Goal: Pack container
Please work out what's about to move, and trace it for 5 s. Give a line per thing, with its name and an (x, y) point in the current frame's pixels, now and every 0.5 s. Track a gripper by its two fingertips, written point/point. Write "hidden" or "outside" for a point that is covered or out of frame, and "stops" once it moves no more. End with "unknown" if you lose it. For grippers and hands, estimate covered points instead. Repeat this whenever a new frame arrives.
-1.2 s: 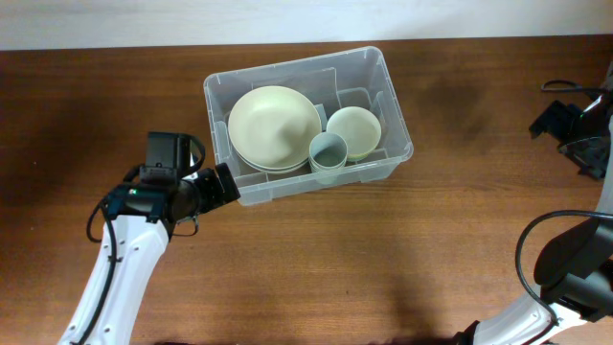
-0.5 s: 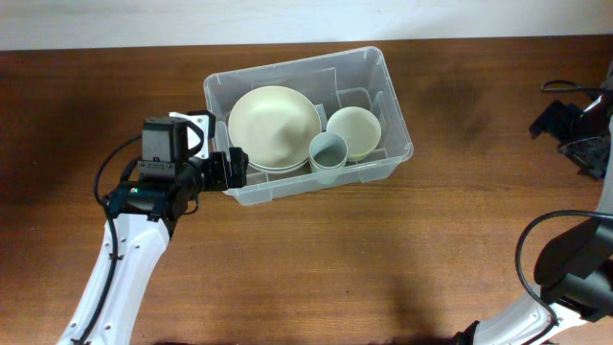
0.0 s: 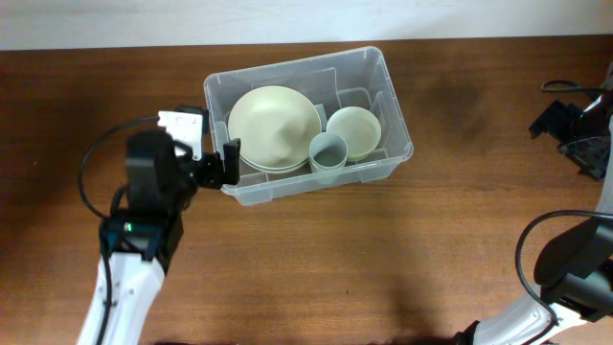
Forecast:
robot's left gripper: (187, 135)/(237, 141) (181, 173)/(233, 184) (171, 194)/(227, 207) (169, 203)/(226, 215) (176, 214)/(229, 225) stops
robot's right gripper: (535, 137)/(578, 169) (535, 137)/(578, 169) (535, 137)/(578, 169) (535, 137)/(578, 169) (535, 137)/(578, 169) (535, 137)/(578, 169) (535, 137)/(578, 169) (537, 136)/(579, 168) (537, 136)/(579, 168) (553, 65)/(604, 93) (521, 106)/(587, 120)

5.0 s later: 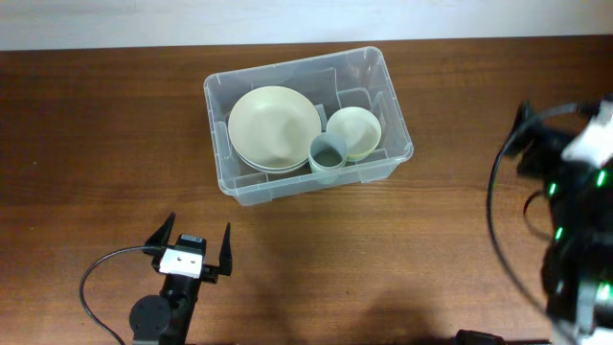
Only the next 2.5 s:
robot's right gripper: (521, 106)/(587, 120) (478, 184)/(538, 188) (446, 201)/(500, 199) (430, 208)/(481, 201) (425, 213)/(475, 205) (425, 213)/(475, 205)

